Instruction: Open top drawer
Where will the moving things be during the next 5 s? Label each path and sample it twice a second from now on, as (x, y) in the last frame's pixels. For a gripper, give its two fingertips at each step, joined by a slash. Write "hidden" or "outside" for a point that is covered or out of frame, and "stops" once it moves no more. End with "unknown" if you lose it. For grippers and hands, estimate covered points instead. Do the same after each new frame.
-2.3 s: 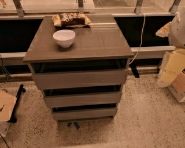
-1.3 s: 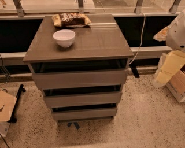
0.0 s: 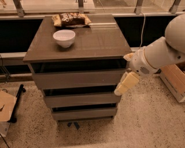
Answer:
robot gripper: (124, 57)/(116, 93) (120, 59)/(111, 93) (117, 60)/(106, 93) (113, 61)/(102, 91) (111, 62)/(100, 89) (109, 65)/(99, 88) (106, 66)/(98, 87) (104, 71)/(101, 80) (104, 73)/(103, 77) stops

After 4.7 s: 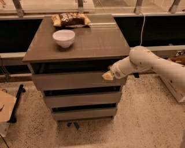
grey top drawer: (80, 75) (80, 75) (80, 76) (80, 76) (80, 76) (80, 76) (80, 77) (80, 78) (80, 79) (80, 80) (80, 81)
robot gripper: (104, 73)/(103, 76) (104, 72)/(102, 76) (104, 71)/(101, 80) (105, 69)/(99, 86) (109, 67)/(101, 87) (110, 70)/(104, 87) (109, 74)/(106, 83) (109, 75)/(107, 82) (109, 77)/(108, 82) (109, 79)/(108, 84) (111, 77)/(107, 90)

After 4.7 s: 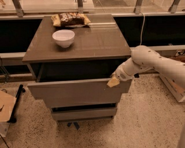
grey top drawer: (80, 81) (80, 81) (81, 82) (81, 83) (81, 84) (81, 84) (81, 86) stops
robot gripper: (109, 79)/(108, 85) (113, 75)/(106, 92) (115, 77)/(106, 98) (116, 80)/(107, 101) (115, 81)/(106, 102) (114, 84)/(108, 97) (113, 87)/(111, 92) (113, 86)/(110, 93) (114, 83)/(108, 98) (115, 81)/(109, 101) (115, 81)/(117, 101)

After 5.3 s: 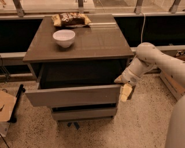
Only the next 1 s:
grey top drawer: (81, 86) (81, 88) (81, 95)
robot gripper: (115, 82)/(123, 101) (118, 86)/(124, 104) (121, 95)/(123, 106)

